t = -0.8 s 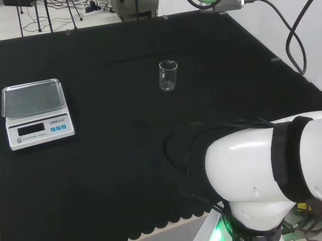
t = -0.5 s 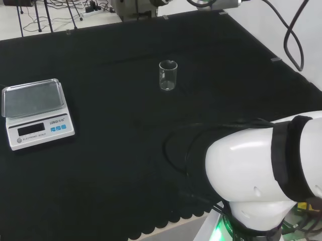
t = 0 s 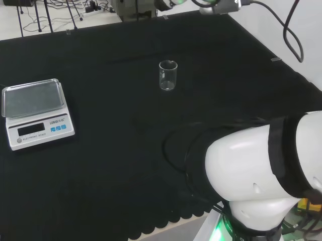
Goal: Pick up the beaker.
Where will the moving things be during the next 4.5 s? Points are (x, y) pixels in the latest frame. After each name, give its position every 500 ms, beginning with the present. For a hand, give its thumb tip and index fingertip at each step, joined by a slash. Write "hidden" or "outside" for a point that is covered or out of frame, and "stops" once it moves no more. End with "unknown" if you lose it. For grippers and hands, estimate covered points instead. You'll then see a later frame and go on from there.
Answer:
clear glass beaker: (168, 75) (168, 75) (168, 75) (168, 75) (168, 75) (168, 75) (168, 75) (169, 75) (169, 72) (169, 69)
five-fingered robot hand: (158, 7)/(164, 0) (170, 12)/(174, 0) (172, 33)/(176, 8) (170, 50)/(172, 18) (163, 60)/(164, 31) (159, 71)/(162, 46) (162, 80)/(162, 57) (165, 81)/(163, 63) (165, 78)/(164, 61) (165, 74)/(164, 57)

